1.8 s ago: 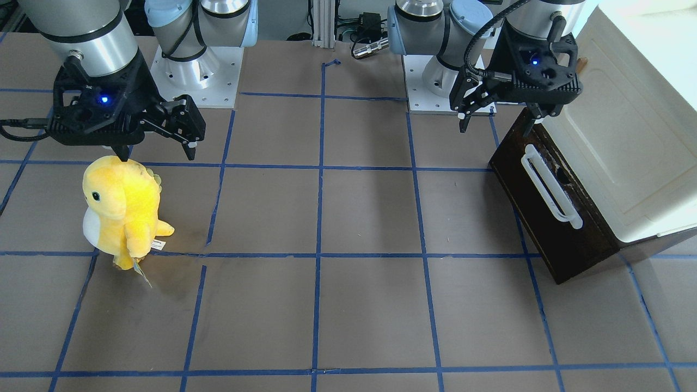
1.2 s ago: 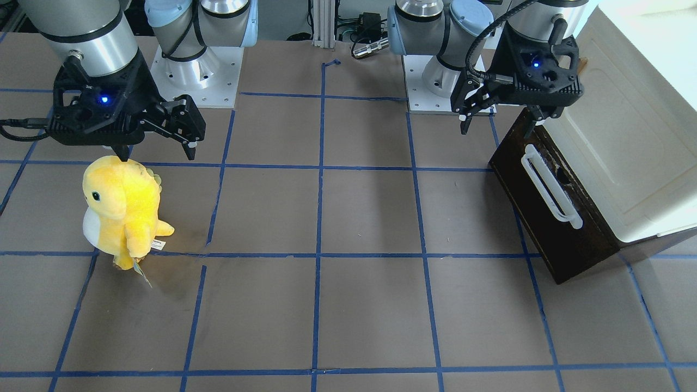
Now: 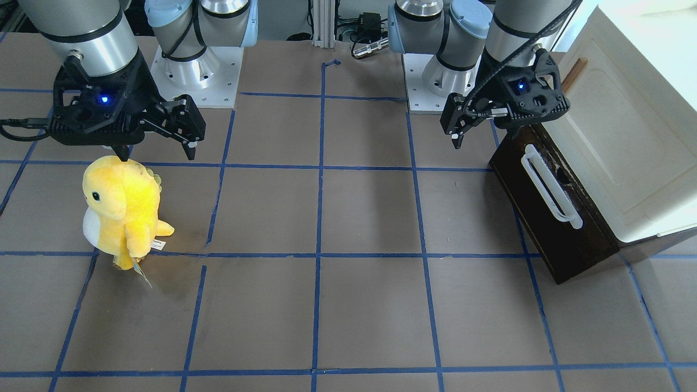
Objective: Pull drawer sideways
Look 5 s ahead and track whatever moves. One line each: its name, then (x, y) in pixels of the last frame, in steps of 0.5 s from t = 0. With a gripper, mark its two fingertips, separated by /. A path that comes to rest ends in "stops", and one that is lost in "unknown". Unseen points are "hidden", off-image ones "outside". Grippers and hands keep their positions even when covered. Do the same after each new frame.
robot's left gripper: (507, 135)/(457, 145) (510, 145)/(466, 163) (526, 159)/(486, 179) (540, 177)/(505, 194) (550, 182)/(516, 194) (548, 182)/(514, 192) (551, 180)/(519, 189) (559, 181)/(530, 189) (562, 182)/(534, 190) stops

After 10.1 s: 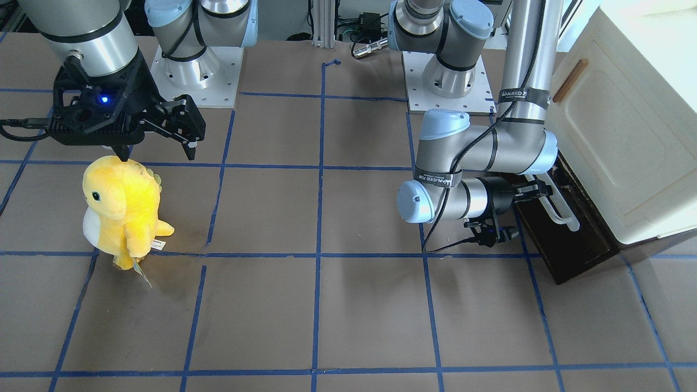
dark wooden drawer with white handle: (584, 192) (576, 193) (569, 193) (563, 194) (559, 195) (555, 197) (552, 198) (549, 198) stops
robot's left gripper: (550, 189)/(541, 191) (545, 190)/(536, 193) (536, 191)/(527, 193) (526, 192)/(517, 195) (522, 194)/(513, 196) (517, 194)/(508, 197) (514, 194)/(505, 197) (510, 195)/(502, 198) (506, 198)/(497, 201) (505, 199)/(496, 201) (511, 196)/(490, 202)

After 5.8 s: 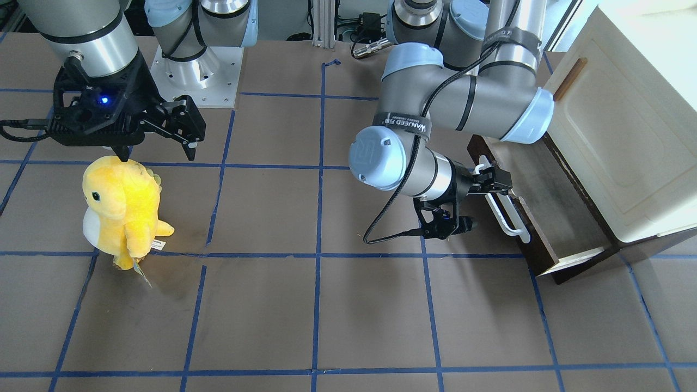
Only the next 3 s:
robot's left gripper: (505, 188)/(462, 199) (490, 160)/(438, 165) (492, 124)/(438, 121) (496, 141)/(442, 133) (500, 138)/(445, 129) stops

